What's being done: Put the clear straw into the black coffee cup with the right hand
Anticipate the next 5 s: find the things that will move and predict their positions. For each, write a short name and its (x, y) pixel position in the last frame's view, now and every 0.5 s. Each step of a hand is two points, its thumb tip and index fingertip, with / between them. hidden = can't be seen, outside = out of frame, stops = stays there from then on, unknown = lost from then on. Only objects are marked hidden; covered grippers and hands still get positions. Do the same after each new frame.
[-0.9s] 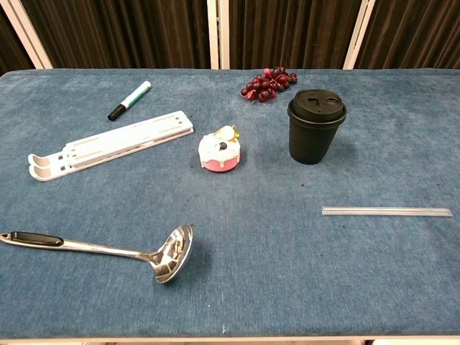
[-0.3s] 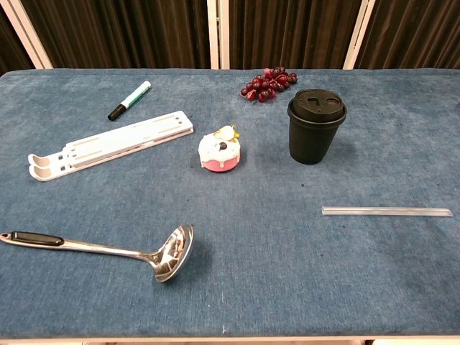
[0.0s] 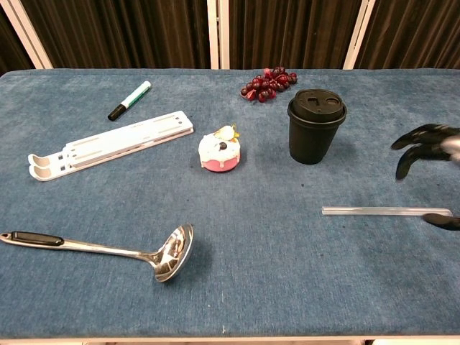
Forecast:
clear plastic straw: (387, 211) (387, 211) (387, 210) (389, 187) (377, 88) (334, 18) (322, 31) (318, 41) (327, 60) (334, 101) (334, 101)
right robot hand: (424, 217)/(399, 178) (382, 217)/(372, 200) (377, 215)/(371, 205) (378, 193)/(374, 183) (376, 86)/(373, 74) (335, 9)/(334, 3) (322, 26)/(322, 17) (317, 40)/(317, 29) (334, 47)/(330, 33) (371, 38)/(353, 11) outside

